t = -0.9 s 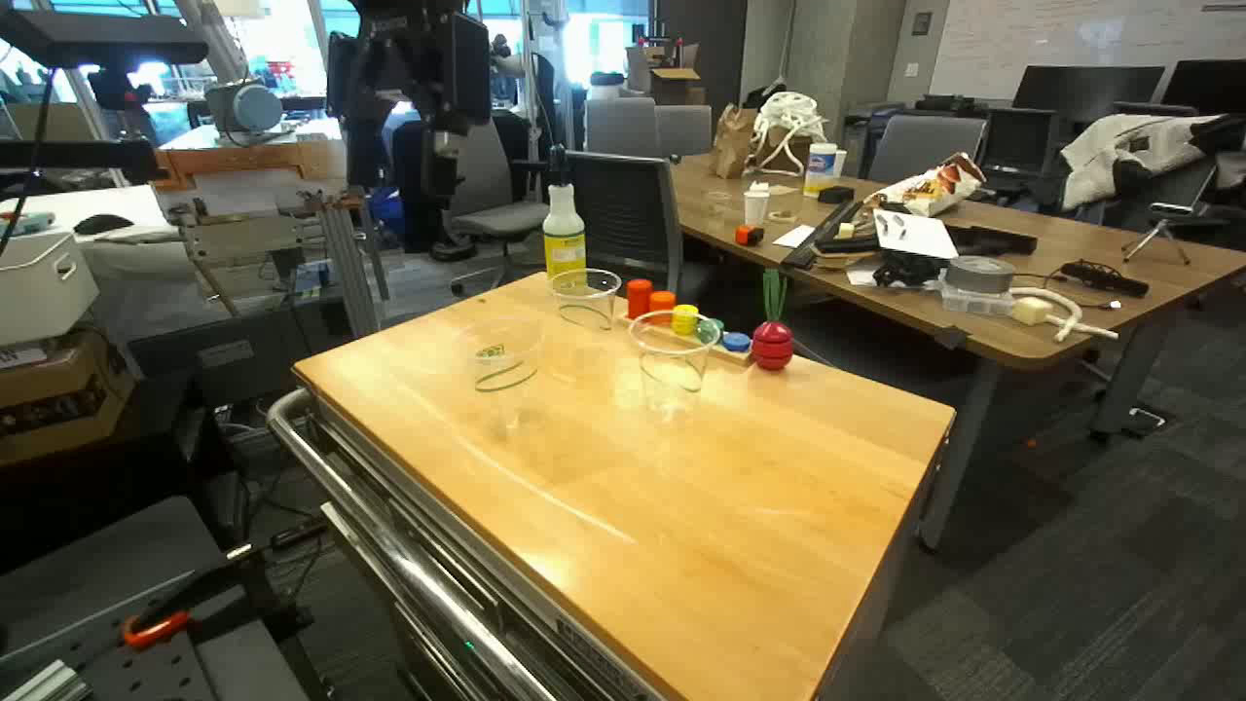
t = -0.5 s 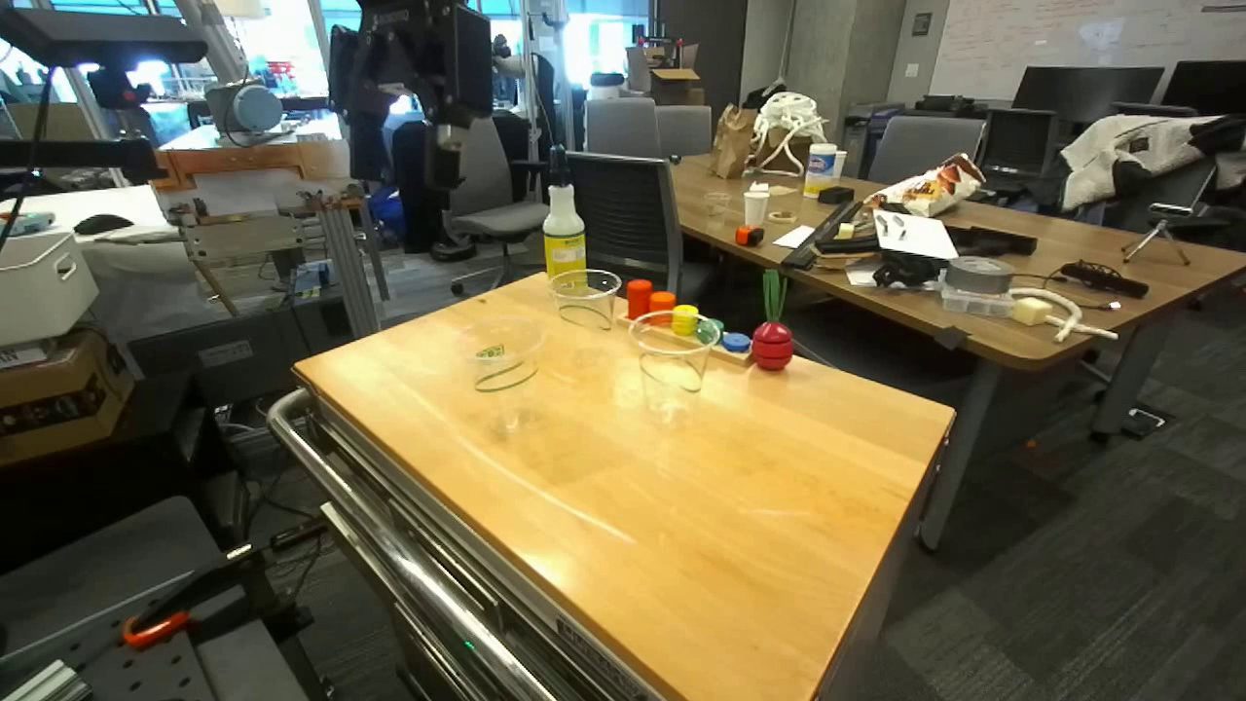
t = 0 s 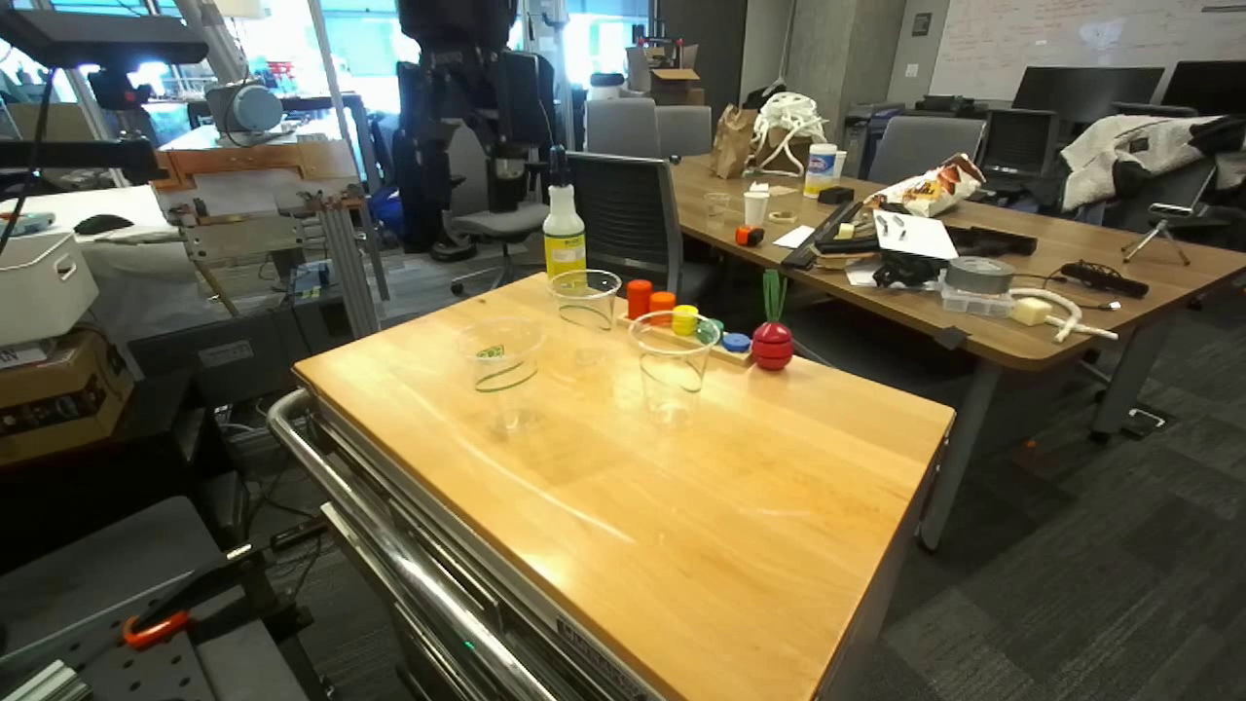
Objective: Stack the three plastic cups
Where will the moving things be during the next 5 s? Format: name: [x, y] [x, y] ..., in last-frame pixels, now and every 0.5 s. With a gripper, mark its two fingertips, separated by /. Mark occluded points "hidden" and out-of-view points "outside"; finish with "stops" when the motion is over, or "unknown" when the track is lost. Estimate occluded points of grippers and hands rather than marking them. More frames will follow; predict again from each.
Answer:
clear plastic cup: [504, 376] [504, 376] [504, 376] [504, 376] [507, 366] [507, 348] [550, 258] [620, 215] [662, 275] [662, 325] [660, 352]
gripper: [503, 211]/[441, 201] [554, 286]/[501, 266] [553, 339]/[502, 311] [548, 376]/[503, 346] [539, 377]/[524, 366] [529, 354]/[527, 353] [569, 255]/[567, 253] [640, 197]/[638, 195] [678, 284]/[677, 282] [677, 330]/[676, 328] [688, 344]/[673, 318]

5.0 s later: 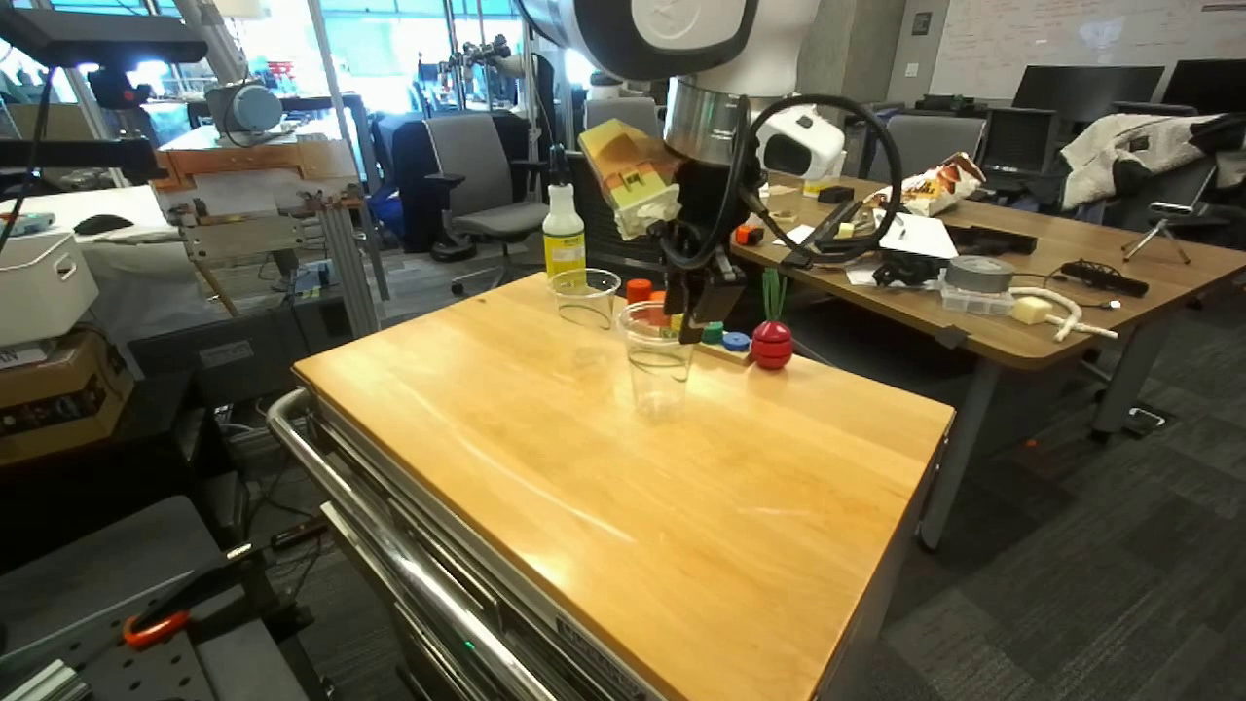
clear plastic cup: [660, 352] [660, 352] [660, 352] [660, 352] [662, 338] [645, 270] [604, 172] [594, 203] [583, 234] [575, 268] [598, 310]
clear plastic cup: [660, 362] [660, 362] [660, 362] [660, 362] [662, 349] [645, 282] [606, 183] [596, 214] [585, 244] [578, 276] [598, 315]
gripper: [688, 344]/[673, 318] [700, 335]/[663, 291] [696, 347]/[659, 307] [685, 380]/[668, 361] [678, 354]/[676, 351] [669, 277]/[667, 274] [615, 164]/[612, 162] [613, 221]/[611, 219] [610, 249]/[608, 248] [592, 262]/[589, 260] [612, 280]/[584, 262]

